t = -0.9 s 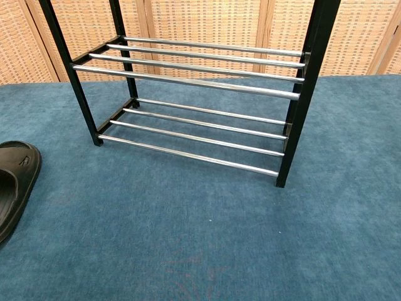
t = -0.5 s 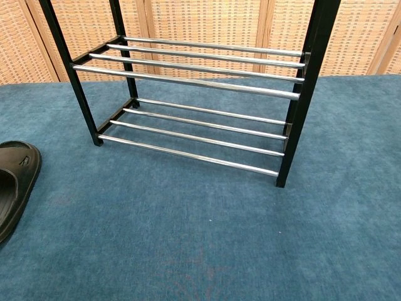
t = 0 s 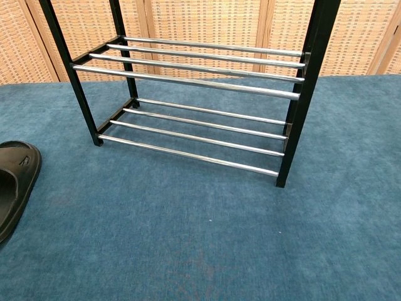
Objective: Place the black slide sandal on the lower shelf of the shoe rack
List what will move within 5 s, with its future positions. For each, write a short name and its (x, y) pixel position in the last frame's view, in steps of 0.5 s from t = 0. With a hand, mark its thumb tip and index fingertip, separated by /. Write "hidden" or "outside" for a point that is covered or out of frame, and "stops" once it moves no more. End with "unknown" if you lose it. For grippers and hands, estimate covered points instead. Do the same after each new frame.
black slide sandal: (0, 196) (0, 196) (18, 193) (39, 196) (39, 196) (39, 196) (39, 196) (39, 195) (44, 184) (55, 139) (100, 130)
five-fingered robot hand: outside outside (11, 139)/(51, 125) (58, 160)/(113, 146) (7, 157)/(49, 126) (0, 205)/(10, 148) (15, 226)/(25, 159) (31, 226)/(36, 162) (37, 213)/(38, 157) (56, 169)/(46, 111) (104, 151)/(92, 103)

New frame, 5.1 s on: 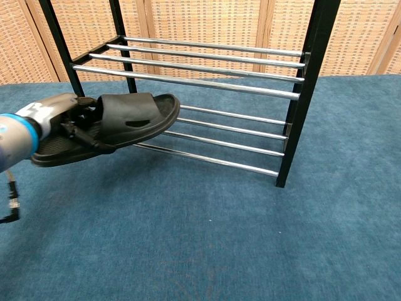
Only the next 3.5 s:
black slide sandal: (111, 130) (130, 123) (138, 117) (143, 117) (142, 117) (140, 117) (147, 130) (148, 134)
five-fingered robot hand: (115, 149)/(103, 103) (139, 139)/(120, 100) (149, 131)/(127, 95) (155, 128)/(131, 96) (153, 125)/(130, 96) (150, 126)/(128, 95) (155, 127)/(127, 89) (141, 144)/(122, 99)

